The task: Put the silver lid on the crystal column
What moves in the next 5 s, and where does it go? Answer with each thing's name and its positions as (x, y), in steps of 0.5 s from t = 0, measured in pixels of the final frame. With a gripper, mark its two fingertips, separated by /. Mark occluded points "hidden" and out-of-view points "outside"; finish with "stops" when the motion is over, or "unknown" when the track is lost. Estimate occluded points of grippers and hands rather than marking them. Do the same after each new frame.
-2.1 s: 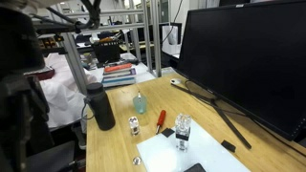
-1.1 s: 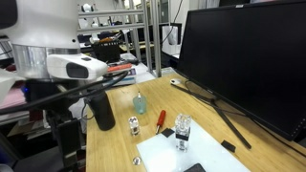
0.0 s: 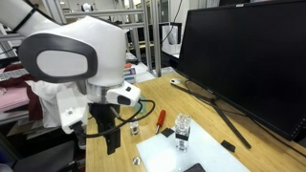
silver lid: (137, 161) (137, 161) (137, 161) (137, 161) (137, 161) (137, 161) hidden hidden hidden hidden (140, 144)
gripper: (112, 151)/(102, 133) (118, 149)/(108, 131) (129, 152)/(119, 134) (141, 164)/(132, 145) (141, 164)/(132, 145) (140, 165)/(132, 146) (139, 167)/(132, 147) (139, 168)/(131, 149) (137, 164)/(133, 156) (136, 161)/(135, 159) (140, 152)/(139, 150)

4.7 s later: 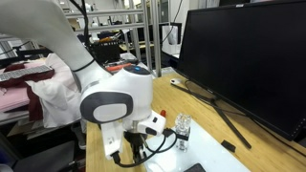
silver lid: hidden (140, 144) (140, 133) (141, 122) (141, 121) (141, 121) (141, 120) (145, 117) (160, 110) (174, 111) (183, 115)
gripper: (137, 161)/(136, 158) (139, 146)/(138, 144) (136, 128)/(135, 126) (140, 122)/(139, 120) (140, 122)/(139, 120) (140, 122)/(139, 120) (140, 122)/(139, 120) (144, 116)/(143, 114) (159, 112)/(158, 110) (174, 112)/(172, 110) (184, 116)/(182, 114)

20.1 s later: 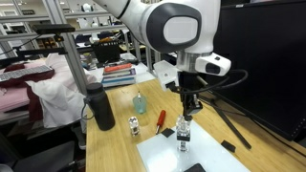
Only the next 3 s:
gripper: (188, 119)/(187, 117) (188, 119)/(187, 117) (188, 118)/(186, 115) (186, 119)/(184, 116) (185, 119)/(183, 117) (184, 121)/(183, 118) (183, 123)/(179, 115)

